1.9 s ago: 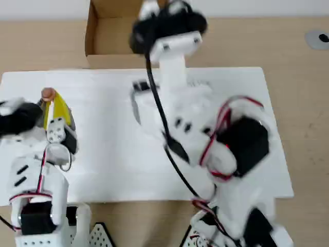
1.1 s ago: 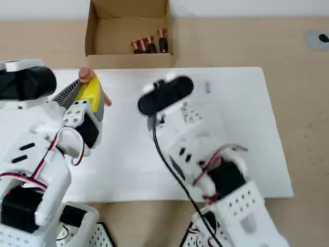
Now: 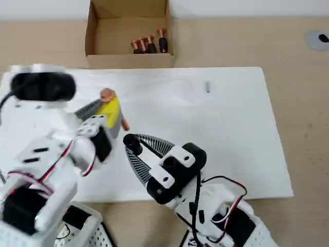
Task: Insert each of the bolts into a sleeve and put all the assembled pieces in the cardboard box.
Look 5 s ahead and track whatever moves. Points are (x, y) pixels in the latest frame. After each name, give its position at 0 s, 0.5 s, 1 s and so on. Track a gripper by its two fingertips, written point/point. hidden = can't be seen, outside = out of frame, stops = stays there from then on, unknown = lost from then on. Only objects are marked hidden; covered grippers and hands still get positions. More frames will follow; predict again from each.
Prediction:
copper bolt: (116, 110) (123, 102) (114, 111) (122, 117) (121, 123) (122, 128) (133, 144) (144, 115) hidden hidden hidden
black sleeve: (133, 144) (133, 144) (133, 144) (133, 145) (133, 145) (133, 145) (134, 146) (143, 114) hidden hidden hidden
left gripper: (103, 99)/(115, 96) (109, 92)/(122, 89) (99, 99)/(112, 95) (106, 105)/(120, 102) (105, 110)/(119, 107) (106, 116)/(120, 113) (112, 131)/(132, 131) (95, 125)/(113, 125) (73, 125)/(84, 124) (61, 128)/(67, 127) (63, 132)/(69, 132)
right gripper: (126, 146)/(137, 135) (126, 146)/(137, 135) (126, 146)/(137, 135) (126, 147)/(138, 135) (126, 147)/(138, 135) (125, 147)/(137, 136) (127, 147)/(138, 135) (135, 112)/(148, 104) (126, 61)/(138, 56) (119, 34)/(130, 31) (121, 43)/(133, 40)

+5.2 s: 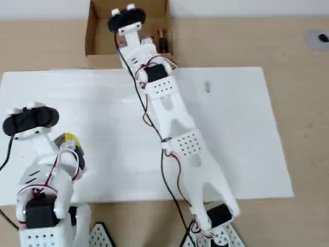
left gripper: (64, 134)/(69, 134) (65, 134)/(70, 134) (67, 139)/(73, 139) (70, 147)/(75, 146) (71, 154)/(75, 154) (72, 162)/(76, 161) stops
right gripper: (122, 47)/(135, 44) (142, 46)/(155, 42) (171, 58)/(183, 55) (187, 83)/(198, 81) (192, 112)/(201, 110) (197, 140)/(204, 139) (198, 146)/(205, 145) stops

